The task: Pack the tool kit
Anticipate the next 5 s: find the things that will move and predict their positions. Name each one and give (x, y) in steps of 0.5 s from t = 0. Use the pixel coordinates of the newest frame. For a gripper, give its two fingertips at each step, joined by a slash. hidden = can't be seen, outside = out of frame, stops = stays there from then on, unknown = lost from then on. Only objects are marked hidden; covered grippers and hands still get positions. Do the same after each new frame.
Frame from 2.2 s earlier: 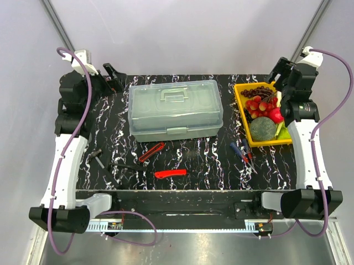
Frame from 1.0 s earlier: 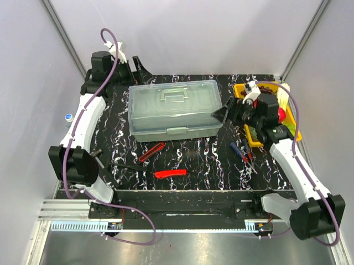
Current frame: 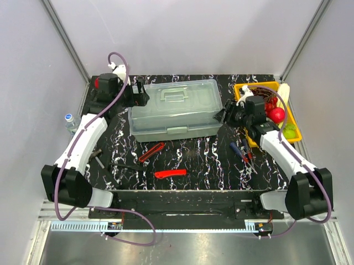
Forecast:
translucent green plastic toolbox: (175, 110) (174, 101) (173, 97) (173, 97) (172, 99) (169, 101) (169, 100) stops
robot's left gripper: (130, 97)/(148, 97) (134, 103)/(151, 103) (116, 85)/(135, 82) (126, 80)/(142, 79) (133, 90)/(147, 90) (135, 105)/(148, 105) (144, 111)/(156, 112) (131, 88)/(147, 85) (138, 97)/(152, 91) (145, 101)/(159, 95) (146, 101)/(159, 96)
robot's right gripper: (214, 117)/(222, 118) (209, 97)/(219, 100) (207, 87)/(219, 93) (207, 101)/(220, 106) (200, 102)/(210, 109) (194, 96)/(203, 104) (192, 95)/(201, 104) (192, 94)/(195, 105) (193, 94)/(193, 106) (192, 96)/(193, 107) (192, 98)/(191, 108)

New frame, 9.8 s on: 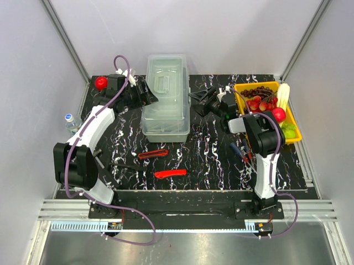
robot's left gripper: (145, 105)/(158, 101) (144, 105)/(157, 101) (143, 105)/(157, 101) (143, 106)/(157, 102) (143, 105)/(157, 101) (144, 101)/(158, 96) (139, 99)/(153, 96) (131, 104)/(146, 100) (133, 80)/(148, 75) (138, 84)/(152, 80) (141, 84)/(154, 79)
robot's right gripper: (188, 95)/(190, 106) (185, 94)/(186, 103) (185, 97)/(185, 103) (186, 97)/(187, 103) (187, 99)/(189, 104) (184, 109)/(187, 112) (173, 115)/(176, 117) (189, 110)/(199, 117) (189, 101)/(196, 109) (186, 94)/(188, 101) (186, 94)/(186, 101)

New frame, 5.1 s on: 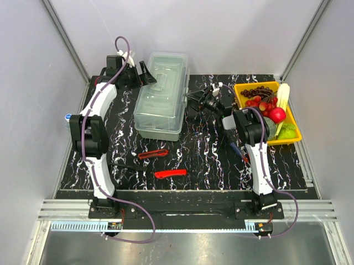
robot's right gripper: (185, 95)/(185, 101) (185, 96)/(185, 101) (185, 96)/(186, 101) (185, 95)/(188, 100) (185, 93)/(185, 101) (185, 96)/(185, 101) (185, 96)/(186, 101) (186, 96)/(188, 101) (187, 94)/(189, 102) (189, 99)/(194, 110) (195, 99)/(202, 109)

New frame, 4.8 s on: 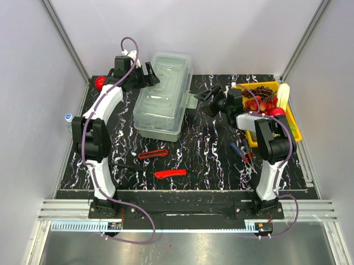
robot's left gripper: (145, 85)/(159, 82) (141, 88)/(156, 85) (124, 83)/(140, 78) (142, 105)/(152, 102) (145, 107)/(156, 104) (135, 99)/(147, 93) (147, 107)/(156, 103) (146, 108)/(155, 104) (138, 97)/(145, 93) (139, 88)/(143, 84) (139, 88)/(143, 83)
robot's right gripper: (195, 97)/(200, 107) (196, 100)/(204, 109) (189, 73)/(196, 78) (167, 84)/(175, 86) (163, 80)/(170, 82) (155, 83)/(163, 84) (152, 84)/(161, 85) (148, 81)/(158, 85) (144, 82)/(151, 86) (143, 84)/(148, 87) (144, 87)/(146, 88)

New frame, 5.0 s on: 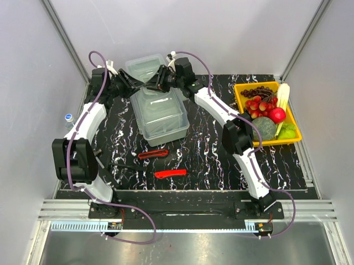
translucent green plastic toolbox: (158, 100) (158, 100) (158, 100) (158, 100) (161, 98) (168, 99) (166, 98) (166, 98) (165, 98) (163, 96) (160, 95)
robot's left gripper: (139, 88)/(143, 83) (141, 85)/(145, 80) (143, 84)/(146, 81) (149, 83)/(150, 81) (150, 74)/(152, 73) (154, 73)/(156, 72) (151, 74)/(152, 72) (150, 74)/(152, 72) (150, 73)/(151, 72) (133, 72)/(134, 71) (124, 76)/(125, 75)
robot's right gripper: (144, 87)/(146, 88) (144, 87)/(146, 88) (155, 86)/(159, 88) (177, 88)/(183, 90) (194, 98)/(199, 101) (192, 102)/(198, 104) (199, 117)/(210, 121) (195, 120)/(204, 123) (193, 118)/(197, 119) (196, 117)/(198, 118) (199, 116)/(200, 116)

